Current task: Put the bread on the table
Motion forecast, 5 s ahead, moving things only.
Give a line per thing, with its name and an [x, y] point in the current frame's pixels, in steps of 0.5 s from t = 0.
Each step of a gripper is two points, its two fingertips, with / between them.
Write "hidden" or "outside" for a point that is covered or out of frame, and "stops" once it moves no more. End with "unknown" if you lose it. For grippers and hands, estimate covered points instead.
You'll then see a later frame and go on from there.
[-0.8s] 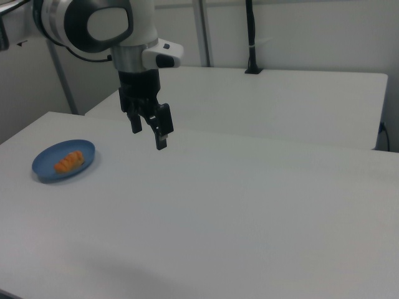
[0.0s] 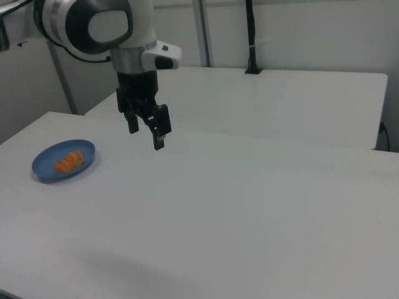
golden bread roll: [69, 162] [69, 162] [69, 162] [69, 162] [69, 162] [69, 162] [69, 162] [70, 159] [72, 147] [75, 136] [89, 133]
gripper: [160, 147]/[137, 133] [160, 145]/[136, 132] [111, 131]/[86, 122] [81, 136]/[60, 126] [74, 149]/[55, 140] [79, 157]/[61, 148] [81, 163]/[63, 156] [78, 165]/[67, 161] [70, 164]/[68, 164] [69, 147]/[67, 146] [89, 121]/[87, 121]

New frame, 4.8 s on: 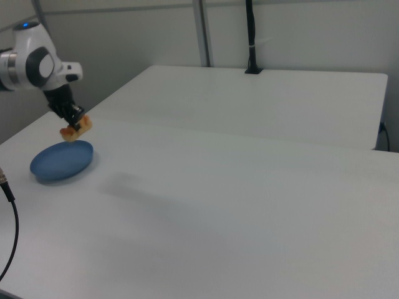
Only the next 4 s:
golden bread roll: [76, 129] [109, 138] [141, 148] [159, 158] [157, 170] [154, 180] stops
gripper: [78, 129]/[76, 128] [120, 119]/[118, 118] [159, 141]/[157, 140] [162, 163]/[160, 162] [161, 172]/[159, 172] [161, 181]/[153, 179] [166, 183]/[144, 177] [168, 176]/[146, 170] [160, 137]/[136, 130]

